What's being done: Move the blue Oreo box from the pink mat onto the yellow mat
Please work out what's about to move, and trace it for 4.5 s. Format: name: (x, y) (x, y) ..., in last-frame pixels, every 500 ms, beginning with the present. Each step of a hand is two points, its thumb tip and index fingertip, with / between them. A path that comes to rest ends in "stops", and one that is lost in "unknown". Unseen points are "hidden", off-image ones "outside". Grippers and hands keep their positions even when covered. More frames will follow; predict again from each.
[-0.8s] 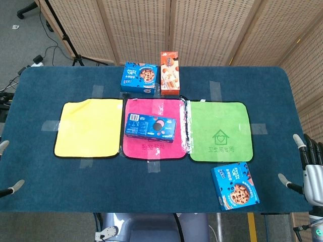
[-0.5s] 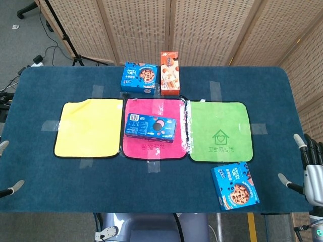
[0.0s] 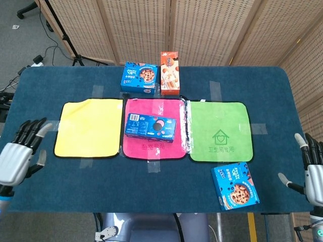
blue Oreo box: (150, 128) (150, 128) (150, 128) (150, 128) (149, 127) (139, 124) (112, 118) (92, 117) (89, 117) (86, 118)
left robot hand: (43, 151)/(52, 124) (112, 145)/(118, 128) (163, 141)/(170, 131) (177, 142)/(186, 134) (177, 141)/(187, 132) (161, 136)/(170, 126) (132, 129)/(139, 118) (109, 128)/(115, 114) (89, 133)/(90, 105) (73, 137)/(70, 99)
right robot hand: (279, 174)/(296, 134) (281, 171)/(299, 132) (284, 168)/(304, 130) (289, 167)/(311, 128) (291, 166)/(314, 128) (291, 167)/(314, 128) (289, 167)/(311, 129) (288, 168)/(309, 129) stops

